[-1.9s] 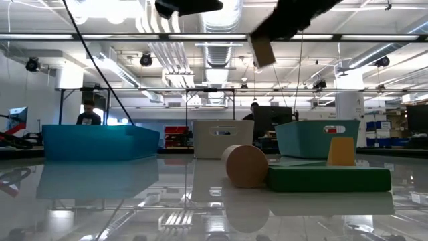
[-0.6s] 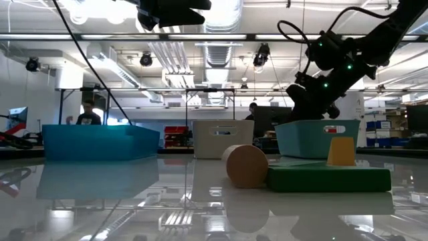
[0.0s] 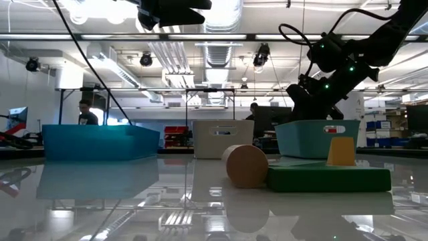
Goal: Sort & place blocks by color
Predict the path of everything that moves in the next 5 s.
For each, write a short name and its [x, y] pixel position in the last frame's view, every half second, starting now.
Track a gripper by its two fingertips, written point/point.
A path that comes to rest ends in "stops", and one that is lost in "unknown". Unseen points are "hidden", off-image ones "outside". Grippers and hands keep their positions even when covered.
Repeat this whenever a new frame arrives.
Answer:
yellow block: [341, 153] [341, 153] [341, 153] [341, 153] [341, 153] [341, 153] [342, 153] [314, 131] hidden hidden hidden
robot's left gripper: [201, 19]/[208, 7] [203, 24]/[210, 10] [204, 29]/[212, 15] [201, 21]/[209, 11] [191, 5]/outside [192, 2]/outside outside outside outside outside outside
robot's right gripper: [286, 125]/[295, 128] [284, 115]/[291, 119] [283, 81]/[288, 86] [299, 86]/[305, 92] [326, 125]/[346, 122] [327, 158]/[352, 151] [335, 158]/[349, 155] [311, 130]/[317, 129] [243, 48]/[245, 52] outside outside

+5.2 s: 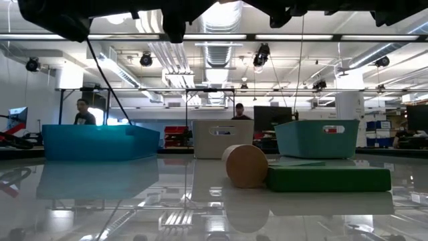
yellow block: hidden [229, 1] [223, 11] [139, 96] [104, 127] hidden hidden hidden hidden hidden hidden
robot's left gripper: outside outside [221, 5]/outside [144, 92]/[150, 91] [108, 128]/[114, 130] [103, 137]/[113, 141] [119, 121]/[129, 123] [148, 81]/[158, 78] [166, 36]/[175, 26] [170, 24]/[177, 13] [170, 24]/[177, 13]
robot's right gripper: outside outside outside/[245, 6] outside/[277, 10] [279, 14]/[274, 24] [279, 17]/[274, 27] [280, 26]/[276, 39] [286, 50]/[279, 63] [321, 103]/[295, 105] [320, 148]/[281, 143] [317, 179]/[280, 174]

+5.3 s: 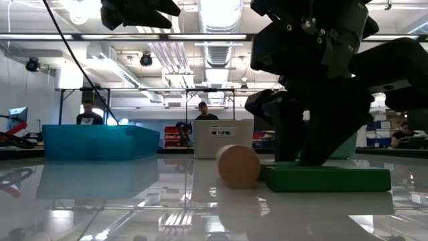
flat green block: [288, 171] [263, 135] [239, 99] [225, 107] hidden hidden hidden hidden hidden hidden hidden
wooden cylinder: [238, 166] [213, 166] [187, 166] [168, 166] [158, 166] [160, 166] [169, 166] [165, 166] [157, 166] stops
robot's left gripper: [170, 24]/[177, 13] [166, 21]/[173, 18] [167, 24]/[167, 15] [152, 38]/[148, 26] [150, 47]/[146, 37] [151, 46]/[149, 37] [151, 46]/[150, 37] [154, 43]/[154, 31] [157, 37]/[154, 20] [156, 57]/[119, 48] [184, 110]/[138, 121]
robot's right gripper: [303, 177]/[283, 174] [295, 140]/[284, 141] [240, 80]/[237, 82] [224, 106]/[224, 106] [221, 139]/[222, 139] [221, 142]/[221, 142] [222, 130]/[223, 131] [232, 77]/[229, 81] [262, 46]/[255, 53] [304, 58]/[294, 67] [304, 61]/[294, 70]

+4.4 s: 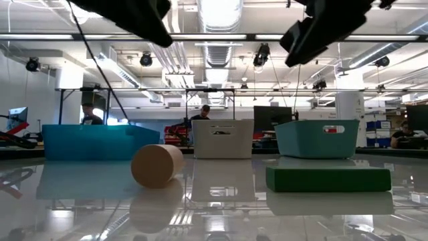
wooden cylinder: [157, 166] [156, 166] [158, 166] [169, 162] [190, 141] [207, 116] [204, 72] [202, 28] [204, 6] [216, 18] [227, 30]
robot's left gripper: [167, 42]/[143, 29] [181, 98]/[134, 108] [181, 131]/[133, 140] [190, 159]/[142, 171] [181, 173]/[156, 180] [212, 108]/[200, 115] [212, 1]/outside outside outside outside outside
robot's right gripper: [297, 56]/[288, 64] [304, 62]/[294, 70] [303, 60]/[293, 69] [303, 60]/[292, 69] [297, 62]/[288, 69] [272, 40]/[264, 47] outside outside outside outside outside

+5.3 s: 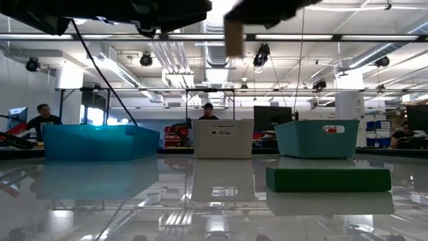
wooden cylinder: [233, 37] [256, 69] [278, 101] [296, 127] hidden hidden hidden hidden hidden hidden hidden
robot's left gripper: [203, 15]/[208, 6] [202, 16]/[208, 7] [203, 17]/[208, 8] [203, 16]/[208, 8] [203, 16]/[208, 7] [203, 16]/[208, 7] [203, 21]/[208, 9] [206, 45]/[212, 32] [220, 2]/outside [283, 37]/[301, 20] [292, 131]/[313, 131]
robot's right gripper: [225, 16]/[224, 20] [277, 80]/[277, 77] [298, 110]/[298, 107] [287, 123]/[290, 122] [286, 127]/[292, 127] [282, 129]/[293, 130] [275, 105]/[285, 109] [275, 55]/[279, 65] [282, 41]/[282, 55] [293, 24]/[290, 41] [294, 20]/[291, 38]

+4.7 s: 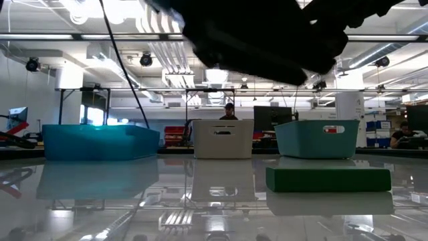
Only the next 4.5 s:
flat green block: [328, 179] [328, 179] [328, 179] [331, 135] [334, 90] hidden hidden hidden hidden [229, 25]
robot's left gripper: [297, 76]/[317, 62] [300, 147]/[324, 151] [291, 168]/[312, 171] [297, 169]/[307, 169] [304, 89]/[311, 87] outside outside outside outside outside
robot's right gripper: [294, 21]/[291, 39] [293, 20]/[291, 38] [293, 21]/[291, 38] [293, 22]/[290, 39] [298, 6]/[291, 24] outside/[272, 4] outside outside outside outside

